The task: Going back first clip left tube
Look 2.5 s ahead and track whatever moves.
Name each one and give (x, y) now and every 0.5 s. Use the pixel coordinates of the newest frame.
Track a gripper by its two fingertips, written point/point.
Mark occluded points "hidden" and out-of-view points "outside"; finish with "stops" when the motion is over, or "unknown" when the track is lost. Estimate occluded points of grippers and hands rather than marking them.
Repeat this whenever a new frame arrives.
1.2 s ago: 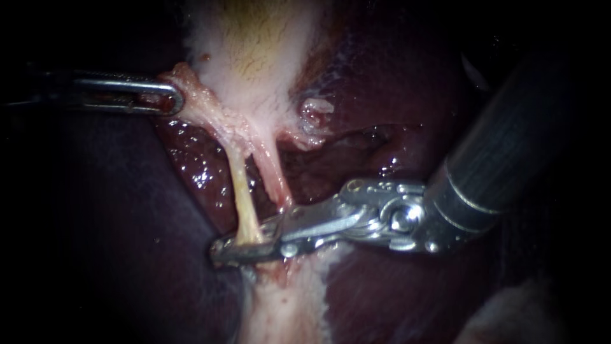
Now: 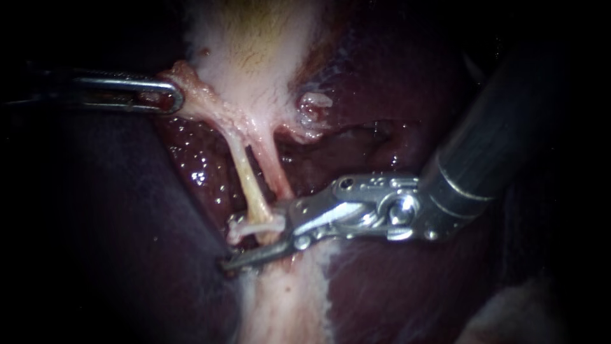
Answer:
white surgical clip: (257, 227) (255, 222) (255, 222) (256, 222) (264, 225) (274, 226)
gallbladder with two tubes: (255, 104) (254, 103) (254, 103) (255, 104) (265, 108) (279, 110)
left gripper: (182, 98)/(179, 92) (182, 98)/(179, 92) (182, 99)/(179, 93) (186, 102)/(182, 95) (203, 110)/(199, 102) (235, 112)/(231, 103)
right gripper: (233, 220)/(224, 265) (243, 184)/(242, 236) (316, 177)/(315, 234) (350, 172)/(352, 232) (354, 173)/(357, 233) (355, 173)/(358, 233)

